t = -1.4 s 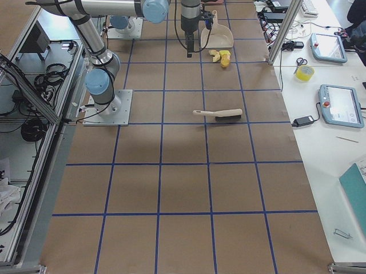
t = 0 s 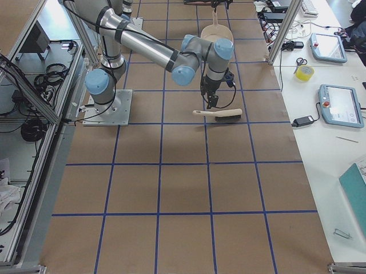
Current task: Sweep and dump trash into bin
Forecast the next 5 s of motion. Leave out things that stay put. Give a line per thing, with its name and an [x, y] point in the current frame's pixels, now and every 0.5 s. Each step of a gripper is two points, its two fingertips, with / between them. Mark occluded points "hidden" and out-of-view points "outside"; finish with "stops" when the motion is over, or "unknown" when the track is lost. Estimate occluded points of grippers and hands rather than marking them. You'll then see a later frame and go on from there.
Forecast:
beige hand brush with black bristles: [221, 114] [221, 114] [221, 114] [221, 114] [221, 114] [221, 114] [221, 114] [226, 101] [226, 89] [223, 79] [218, 69]
robot's left gripper: [227, 12]/[215, 14] [226, 19]/[214, 20] [223, 19]/[211, 20] [219, 18]/[208, 19] [219, 18]/[208, 19] [219, 20]/[208, 20] [217, 22]/[209, 22] [215, 22]/[211, 22] [214, 22]/[213, 22] [214, 22]/[212, 23] [217, 22]/[209, 22]
robot's right gripper: [203, 97]/[208, 110] [203, 107]/[208, 120] [203, 111]/[207, 124] [203, 112]/[207, 123] [203, 112]/[206, 122] [203, 115]/[205, 119] [205, 113]/[206, 117] [210, 100]/[211, 103] [210, 81]/[210, 84] [205, 69]/[205, 72] [202, 63]/[202, 66]

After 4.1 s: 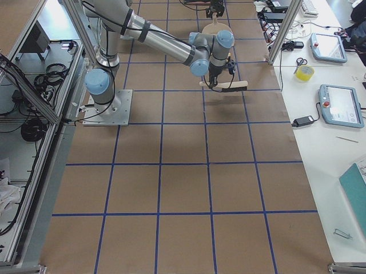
beige hand brush with black bristles: [226, 86] [222, 76] [218, 67] [217, 60] [215, 53] [213, 46] [210, 39] [210, 35] [212, 35] [217, 38] [221, 43]
yellow sponge piece: hidden hidden [225, 53] [224, 50] [224, 46] [225, 41] [226, 37] stops
yellow-orange potato-shaped lump: hidden hidden [226, 59] [227, 54] [228, 49] [230, 46] stops
robot's right gripper: [209, 77]/[209, 80] [204, 67]/[203, 70] [202, 61]/[201, 64] [200, 56]/[199, 59] [200, 48]/[200, 50] [198, 40]/[198, 43] [195, 33]/[194, 36] [194, 28]/[193, 31] [197, 31]/[196, 34] [202, 35]/[201, 38] [206, 45]/[206, 47]

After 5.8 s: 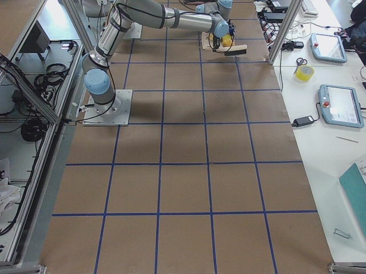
beige hand brush with black bristles: [229, 50] [227, 47] [225, 45] [225, 45] [226, 44] [228, 50] [233, 69] [232, 89] [231, 104] [228, 108] [224, 111]
beige dustpan: [218, 35] [218, 35] [218, 35] [218, 35] [217, 35] [217, 32] [216, 26] hidden hidden hidden hidden
robot's left gripper: [215, 22]/[211, 23] [215, 22]/[211, 23] [215, 22]/[211, 23] [215, 23]/[211, 23] [215, 23]/[211, 23] [215, 23]/[211, 23] [217, 15]/[213, 16] outside outside outside outside
robot's right gripper: [214, 49]/[214, 52] [214, 49]/[215, 51] [210, 46]/[211, 49] [204, 42]/[205, 44] [208, 42]/[208, 44] [213, 50]/[214, 52] [216, 67]/[217, 70] [218, 91]/[218, 94] [213, 104]/[213, 108] [207, 107]/[208, 110] [205, 110]/[205, 113]

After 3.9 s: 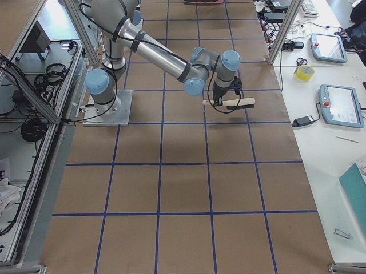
beige hand brush with black bristles: [232, 103] [228, 107] [225, 110] [222, 113] [221, 115] stops
robot's right gripper: [215, 103]/[215, 106] [208, 106]/[208, 110] [206, 109]/[206, 113] [204, 111]/[205, 115] [204, 114]/[204, 117] [204, 113]/[204, 117] [203, 107]/[204, 119] [203, 94]/[204, 107] [205, 77]/[205, 90] [205, 63]/[206, 75] [201, 54]/[203, 65]

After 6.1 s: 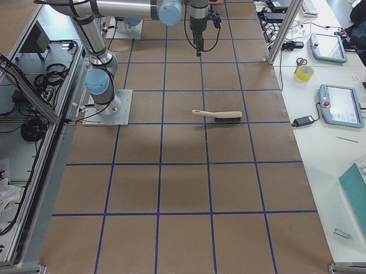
beige dustpan: hidden hidden hidden hidden hidden [213, 1] [215, 11] [217, 20] [218, 26] [218, 29] [218, 31]
robot's left gripper: outside outside outside outside outside outside outside [221, 7]/[216, 7] [222, 17]/[218, 16] [221, 20]/[216, 20] [221, 20]/[216, 20]

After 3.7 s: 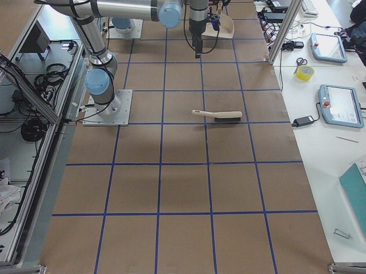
beige dustpan: [218, 25] [218, 27] [218, 30] [218, 32] stops
robot's left gripper: [221, 13]/[217, 12] [221, 18]/[217, 18] [220, 20]/[216, 20] [221, 21]/[217, 20] [221, 21]/[217, 21] [222, 22]/[214, 22] [224, 13]/[214, 15] [217, 1]/[208, 4] outside outside outside

